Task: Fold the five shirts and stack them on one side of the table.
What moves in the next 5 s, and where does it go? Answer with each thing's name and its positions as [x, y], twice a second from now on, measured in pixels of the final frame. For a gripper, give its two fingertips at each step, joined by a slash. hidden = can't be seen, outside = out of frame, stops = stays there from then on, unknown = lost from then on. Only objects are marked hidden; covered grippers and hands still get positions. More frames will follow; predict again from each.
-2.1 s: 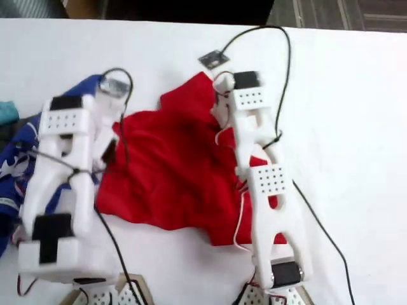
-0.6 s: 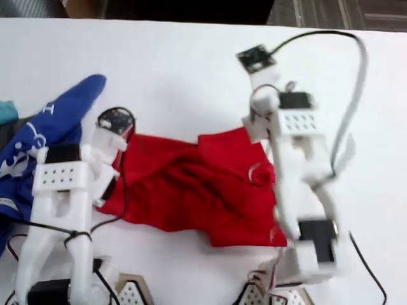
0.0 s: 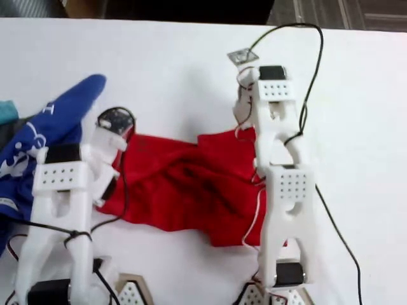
red shirt: [197, 184] [197, 184] [201, 178] [204, 172] [208, 164] [212, 153] [238, 157] [256, 168] [252, 194] [244, 193] [234, 141]
left gripper: [113, 142]/[116, 144] [113, 142]/[116, 144] [103, 138]/[107, 141] [93, 134]/[97, 137] [84, 127]/[88, 130] [77, 116]/[80, 119] [68, 131]/[72, 134] [46, 145]/[51, 147] [16, 158]/[22, 158] [25, 147]/[31, 148] [92, 89]/[96, 91]
right gripper: [252, 133]/[266, 130] [250, 139]/[255, 137] [269, 120]/[274, 118] [288, 102]/[293, 99] [305, 84]/[310, 82] [319, 68]/[325, 65] [357, 73]/[366, 72] [391, 100]/[399, 100] [402, 166]/[406, 167] [392, 124]/[398, 126] [326, 55]/[332, 53]

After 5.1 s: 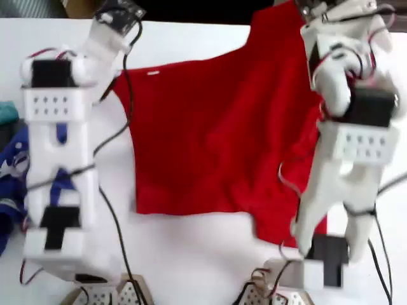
red shirt: [232, 130] [234, 143] [237, 151] [230, 138] [221, 126] [221, 132] [221, 147] [226, 160] [228, 168] [229, 172] [228, 174]
left gripper: [106, 77]/[109, 80] [118, 90]/[122, 93] [122, 107]/[126, 110] [114, 81]/[118, 85] [108, 64]/[112, 68] [112, 81]/[116, 85] [112, 95]/[116, 98] [121, 143]/[125, 146] [125, 179]/[129, 182] [125, 199]/[128, 202] [130, 207]/[134, 210]
right gripper: [313, 41]/[319, 39] [319, 55]/[324, 53] [326, 67]/[331, 64] [313, 49]/[318, 47] [294, 38]/[299, 36] [287, 49]/[292, 46] [288, 67]/[293, 64] [309, 92]/[314, 89] [308, 127]/[313, 124] [303, 171]/[308, 168] [310, 191]/[315, 187]

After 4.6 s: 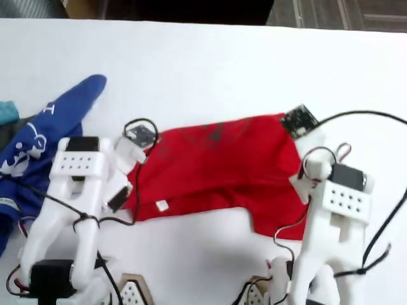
red shirt: [229, 173] [227, 175] [226, 177] [226, 178] [226, 178] [226, 178] [227, 177] [228, 172] [229, 164] stops
left gripper: [125, 203]/[128, 206] [131, 210]/[135, 213] [131, 215]/[136, 219] [126, 209]/[136, 217] [119, 181]/[133, 192] [114, 138]/[128, 148] [135, 145]/[147, 151] [138, 140]/[142, 143] [139, 131]/[146, 135] [141, 149]/[155, 156] [137, 170]/[150, 177]
right gripper: [304, 183]/[308, 180] [311, 195]/[315, 192] [310, 212]/[315, 208] [307, 221]/[314, 216] [304, 200]/[317, 192] [293, 151]/[308, 144] [281, 138]/[293, 132] [294, 129]/[299, 127] [298, 120]/[306, 116] [295, 137]/[309, 129] [283, 185]/[297, 176]

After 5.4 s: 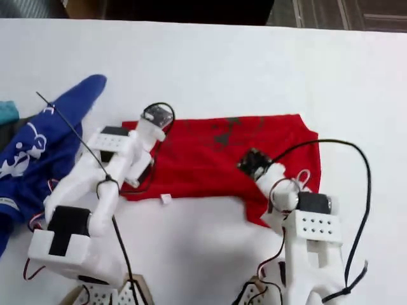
red shirt: [229, 164] [229, 164] [229, 164] [229, 164] [227, 161] [222, 154] [223, 156] [228, 163] stops
right gripper: [273, 220]/[285, 209] [266, 231]/[277, 219] [269, 229]/[273, 225] [271, 218]/[275, 214] [272, 189]/[277, 185] [274, 149]/[279, 144] [287, 131]/[295, 125] [294, 156]/[307, 147] [289, 172]/[303, 162] [281, 169]/[294, 159] [273, 167]/[286, 157]

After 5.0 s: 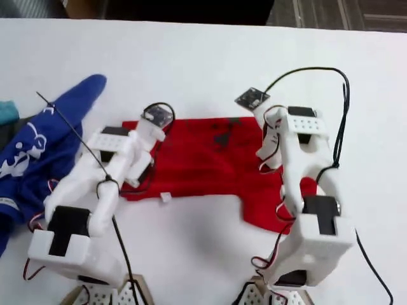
right gripper: [273, 167]/[286, 157] [274, 168]/[287, 158] [274, 165]/[286, 156] [275, 157]/[282, 151] [276, 151]/[281, 147] [276, 152]/[281, 148] [277, 152]/[282, 148] [292, 173]/[300, 167] [299, 179]/[309, 171] [270, 172]/[281, 164] [267, 181]/[276, 174]

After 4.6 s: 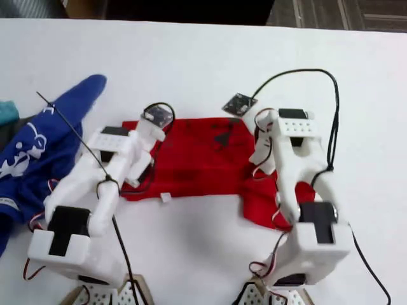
right gripper: [265, 172]/[276, 163] [267, 182]/[276, 175] [273, 184]/[282, 177] [278, 186]/[288, 178] [278, 197]/[288, 188] [271, 217]/[281, 207] [267, 231]/[275, 220] [267, 229]/[272, 222] [269, 216]/[273, 211] [272, 193]/[277, 188] [276, 170]/[281, 164]

